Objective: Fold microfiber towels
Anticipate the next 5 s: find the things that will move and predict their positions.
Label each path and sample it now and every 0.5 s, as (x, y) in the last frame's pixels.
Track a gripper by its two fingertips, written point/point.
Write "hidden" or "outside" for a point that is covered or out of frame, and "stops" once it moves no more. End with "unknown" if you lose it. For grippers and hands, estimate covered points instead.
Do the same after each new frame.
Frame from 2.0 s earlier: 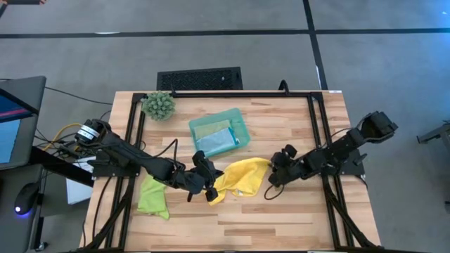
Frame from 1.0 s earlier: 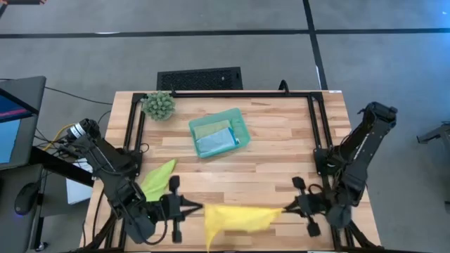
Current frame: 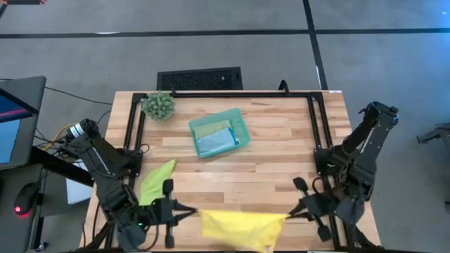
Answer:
yellow microfiber towel: (243, 228) (236, 196) (233, 185) (232, 184) (231, 180) (231, 180) (233, 184) (234, 186) stops
robot's left gripper: (199, 210)/(199, 210) (199, 168)/(199, 168) (200, 169)/(200, 169) (197, 175)/(197, 175) (199, 146)/(199, 146) (198, 170)/(198, 170) (201, 190)/(201, 190) (200, 192)/(200, 192) (200, 193)/(200, 193) (201, 192)/(201, 198) (204, 185)/(204, 192)
robot's right gripper: (286, 218)/(286, 217) (273, 173)/(273, 172) (265, 168)/(266, 167) (266, 181)/(266, 180) (266, 148)/(266, 147) (265, 175)/(265, 175) (264, 189)/(264, 188) (265, 192)/(265, 191) (266, 198)/(266, 197) stops

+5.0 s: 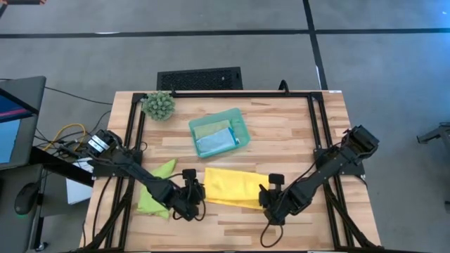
yellow microfiber towel: (237, 188) (236, 190) (236, 190) (239, 196) (240, 197) (239, 196) (240, 194) (243, 192) stops
robot's left gripper: (204, 185)/(204, 192) (202, 182)/(203, 189) (202, 182)/(203, 189) (209, 182)/(210, 189) (205, 175)/(207, 182) (201, 172)/(203, 179) (205, 183)/(206, 190) (212, 187)/(213, 194) (213, 198)/(212, 206) (215, 197)/(213, 204) (215, 203)/(214, 208)
robot's right gripper: (267, 199)/(267, 199) (266, 202)/(266, 201) (266, 207)/(266, 206) (267, 217)/(267, 216) (267, 231)/(266, 226) (274, 217)/(273, 208) (266, 214)/(266, 208) (269, 171)/(269, 170) (253, 179)/(253, 178) stops

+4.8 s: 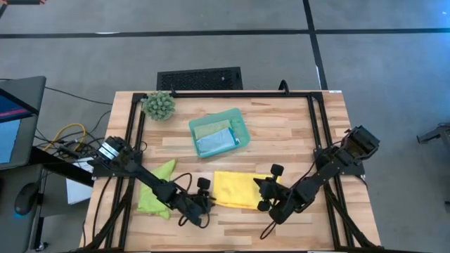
robot's left gripper: (215, 200)/(214, 204) (216, 203)/(214, 211) (214, 203)/(213, 206) (218, 201)/(218, 201) (214, 209)/(214, 209) (214, 207)/(214, 207) (214, 207)/(214, 207) (215, 206)/(215, 206) (213, 197)/(213, 197) (208, 202)/(208, 202) (210, 177)/(210, 177)
robot's right gripper: (254, 179)/(254, 178) (253, 180)/(254, 179) (253, 180)/(254, 179) (253, 180)/(254, 179) (253, 180)/(254, 179) (271, 201)/(271, 196) (279, 208)/(277, 201) (277, 201)/(276, 199) (279, 200)/(279, 199) (274, 201)/(274, 200) (278, 170)/(278, 169)

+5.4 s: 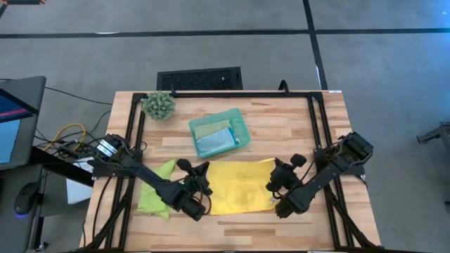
yellow microfiber towel: (241, 187) (243, 190) (245, 193) (246, 196) (245, 197) (245, 197) (247, 197) (248, 197) (248, 196) (236, 192) (230, 189)
robot's left gripper: (208, 162)/(208, 162) (208, 184)/(208, 184) (212, 198)/(212, 198) (215, 210)/(215, 210) (214, 207)/(214, 208) (219, 207)/(217, 214) (218, 204)/(217, 209) (216, 198)/(215, 202) (222, 176)/(222, 180) (202, 175)/(203, 179) (204, 181)/(205, 184)
robot's right gripper: (275, 159)/(275, 159) (277, 184)/(277, 184) (279, 195)/(279, 195) (283, 203)/(283, 203) (279, 208)/(279, 207) (279, 213)/(279, 206) (275, 201)/(275, 201) (271, 204)/(271, 203) (274, 184)/(274, 183) (259, 179)/(259, 178) (252, 172)/(252, 171)

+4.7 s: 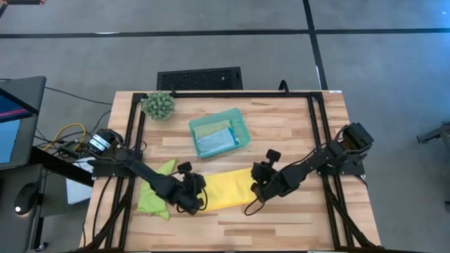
yellow microfiber towel: (229, 189) (231, 189) (231, 189) (231, 189) (231, 190) (231, 194) (232, 195) (234, 196) (236, 197) (236, 200) (235, 196)
robot's left gripper: (201, 177)/(203, 180) (207, 193)/(207, 195) (211, 193)/(211, 193) (209, 202)/(209, 202) (202, 190)/(203, 197) (212, 202)/(211, 208) (218, 212)/(217, 218) (223, 179)/(224, 185) (222, 172)/(224, 176) stops
robot's right gripper: (254, 164)/(255, 163) (252, 162)/(253, 161) (249, 179)/(249, 179) (252, 173)/(252, 172) (252, 174)/(252, 173) (250, 167)/(250, 167) (245, 168)/(245, 168) (237, 197)/(237, 197) (248, 207)/(248, 207) (239, 179)/(239, 179) (243, 174)/(243, 173)

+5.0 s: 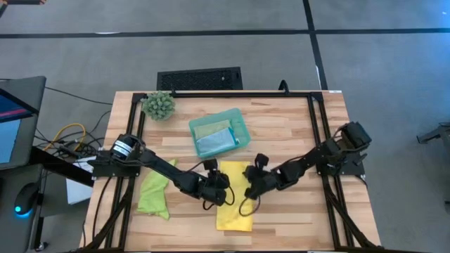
yellow microfiber towel: (235, 196) (235, 196) (235, 197) (236, 200) (236, 203) (236, 203) (236, 203) (237, 205) (239, 212) (236, 200) (236, 193)
robot's left gripper: (225, 175)/(225, 177) (224, 200)/(224, 204) (225, 213)/(225, 216) (227, 220)/(227, 224) (230, 219)/(230, 222) (229, 209)/(228, 212) (229, 208)/(228, 212) (228, 207)/(228, 211) (224, 204)/(224, 207) (220, 201)/(221, 204) (212, 185)/(212, 188)
robot's right gripper: (243, 174)/(243, 173) (238, 220)/(236, 215) (236, 236)/(232, 226) (238, 236)/(237, 234) (236, 236)/(234, 227) (237, 232)/(236, 228) (238, 239)/(235, 229) (240, 234)/(239, 230) (243, 241)/(242, 240) (234, 210)/(234, 209) (232, 187)/(232, 186)

